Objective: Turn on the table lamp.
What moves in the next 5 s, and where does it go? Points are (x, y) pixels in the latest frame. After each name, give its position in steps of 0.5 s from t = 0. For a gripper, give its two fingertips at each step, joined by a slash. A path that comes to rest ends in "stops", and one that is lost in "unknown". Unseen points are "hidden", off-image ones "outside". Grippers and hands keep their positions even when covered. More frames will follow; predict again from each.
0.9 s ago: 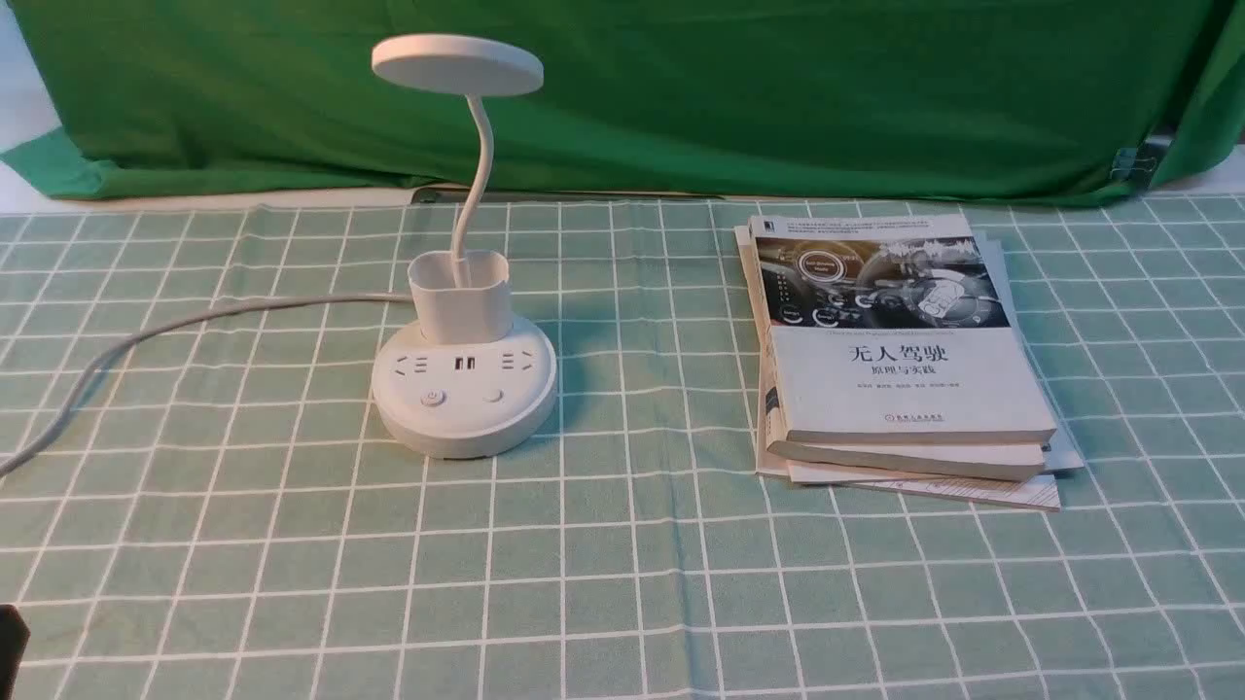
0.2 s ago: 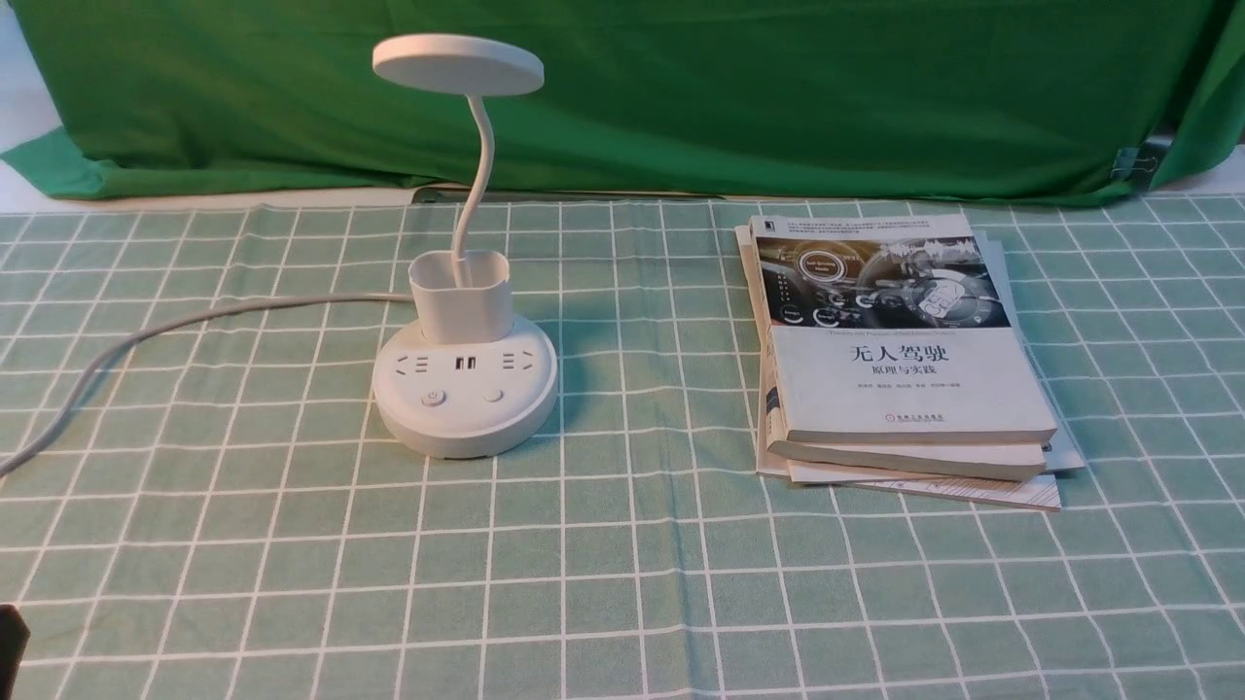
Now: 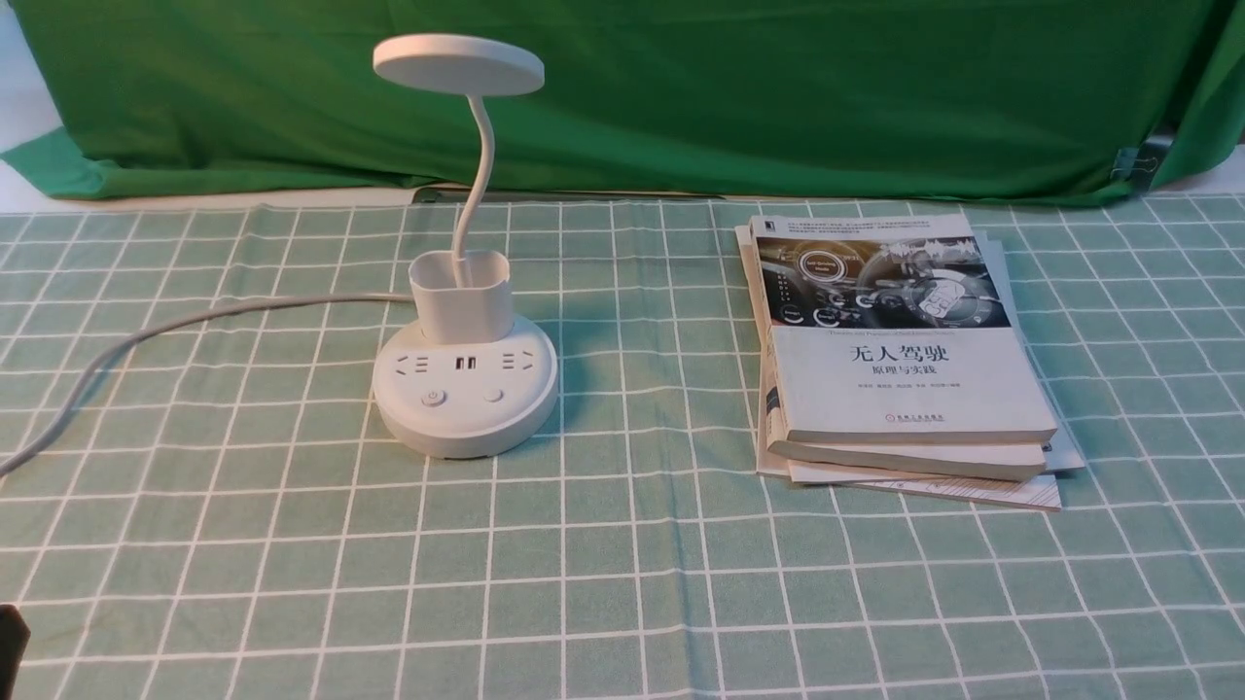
robot's left gripper: outside outside outside outside (113, 264)/(114, 264) (434, 404)/(435, 404) (493, 382)/(493, 383) (507, 394)/(507, 394) (478, 370)/(478, 370) (344, 409)/(344, 409) (166, 548)/(166, 548)

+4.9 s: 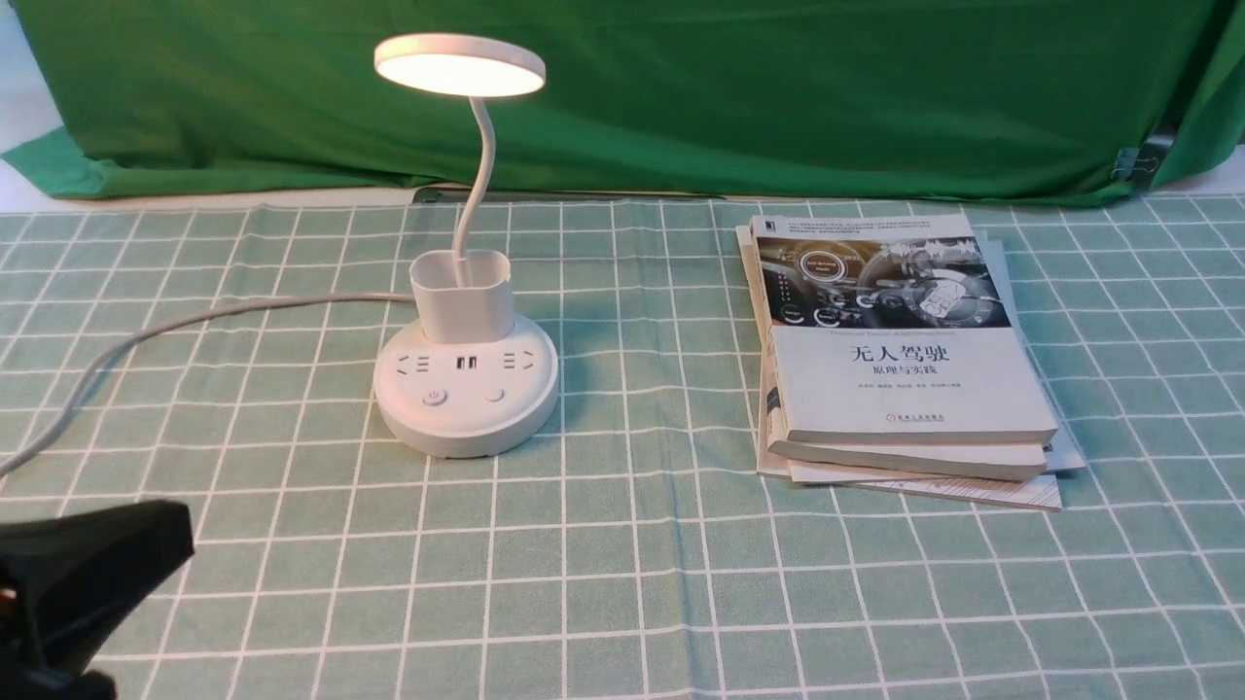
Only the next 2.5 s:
robot's left gripper: (178, 526)/(179, 526) (135, 480)/(136, 481) outside (29, 634)/(30, 634) stops

